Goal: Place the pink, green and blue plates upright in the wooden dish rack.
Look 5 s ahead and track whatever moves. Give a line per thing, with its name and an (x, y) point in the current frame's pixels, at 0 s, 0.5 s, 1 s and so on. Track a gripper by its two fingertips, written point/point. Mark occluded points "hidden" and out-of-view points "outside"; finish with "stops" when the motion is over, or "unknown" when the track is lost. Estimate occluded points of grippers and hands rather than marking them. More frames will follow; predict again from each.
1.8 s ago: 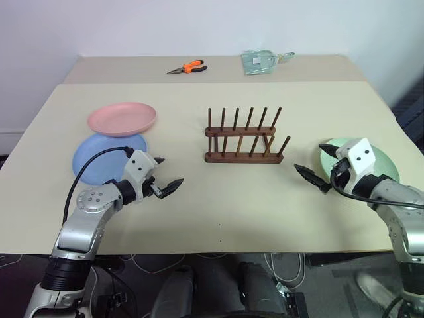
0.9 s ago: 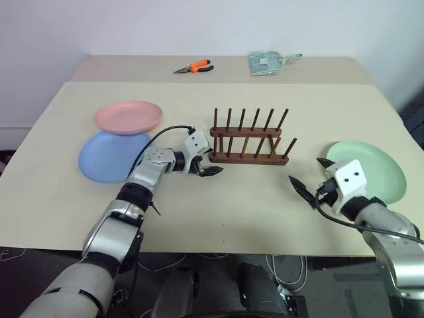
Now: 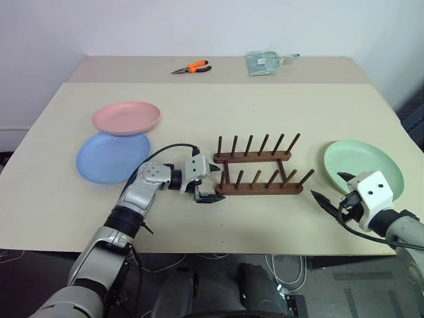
wooden dish rack: (259, 168) (260, 161) (258, 149) (257, 147) (256, 144) stops
pink plate: (127, 118) (127, 118) (127, 118) (127, 118) (127, 118) (175, 90) (234, 77) (268, 69) (289, 75) (307, 99) (302, 113)
left gripper: (221, 170)/(226, 197) (229, 178)/(233, 191) (214, 166)/(217, 171) (175, 148)/(176, 153) (136, 130)/(136, 135) (155, 101)/(155, 105) (202, 90)/(202, 94) (182, 78)/(198, 78) (187, 99)/(209, 108) (236, 150)/(250, 180) (238, 153)/(251, 183)
right gripper: (310, 190)/(337, 173) (295, 187)/(309, 178) (281, 178)/(290, 172) (267, 181)/(280, 167) (252, 183)/(269, 163) (244, 169)/(263, 139) (236, 133)/(246, 120) (251, 104)/(256, 103) (279, 98)/(285, 96) (305, 100)/(310, 99) (312, 139)/(325, 134)

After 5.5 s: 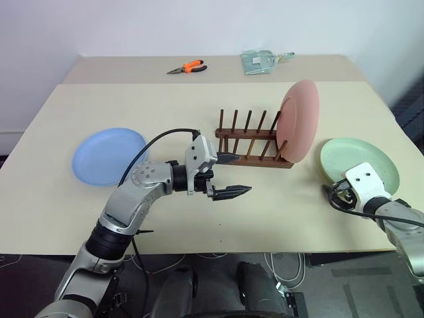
green plate: (362, 171) (397, 88) (326, 60) (268, 86) (266, 108) (264, 116) stops
blue plate: (113, 156) (113, 156) (113, 156) (113, 156) (113, 156) (113, 156) (113, 156) (155, 111) (181, 80) (204, 69) (227, 80)
left gripper: (240, 157)/(252, 187) (232, 153)/(244, 182) (213, 149)/(227, 174) (204, 147)/(218, 171) (185, 135)/(204, 155) (138, 142)/(150, 158) (89, 166)/(89, 170) (121, 107)/(122, 112) (100, 58)/(111, 57) (99, 88)/(122, 91) (169, 146)/(186, 161)
right gripper: (323, 185)/(344, 176) (373, 95)/(380, 93) (318, 54)/(324, 54) (267, 71)/(272, 72) (268, 64)/(292, 58) (232, 83)/(263, 59) (184, 128)/(205, 87) (184, 123)/(195, 109) (182, 118)/(184, 121) (197, 97)/(201, 100) (217, 88)/(224, 88)

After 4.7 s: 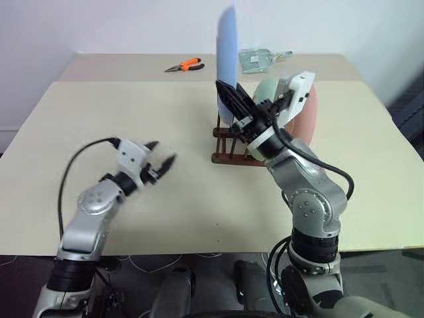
green plate: (264, 118) (264, 118) (264, 119) (277, 121) (283, 123) (283, 123) (283, 123) (283, 123) (283, 123) (282, 124) (268, 122)
blue plate: (227, 64) (227, 91) (229, 109) (252, 121) (253, 120) (253, 120) (249, 120) (238, 119) stops
left gripper: (159, 141)/(176, 155) (176, 150)/(192, 165) (182, 151)/(197, 167) (177, 155)/(192, 169) (182, 158)/(196, 173) (216, 170)/(227, 190) (218, 177)/(228, 196) (217, 179)/(227, 198) (220, 174)/(230, 194) (220, 174)/(230, 194) (206, 170)/(216, 188)
right gripper: (216, 80)/(223, 80) (218, 93)/(224, 93) (216, 86)/(239, 74) (320, 102)/(360, 80) (330, 142)/(357, 130) (276, 153)/(279, 150) (265, 141)/(268, 138) (255, 134)/(258, 131) (297, 161)/(299, 158) (288, 150)/(291, 146) (299, 148)/(301, 144)

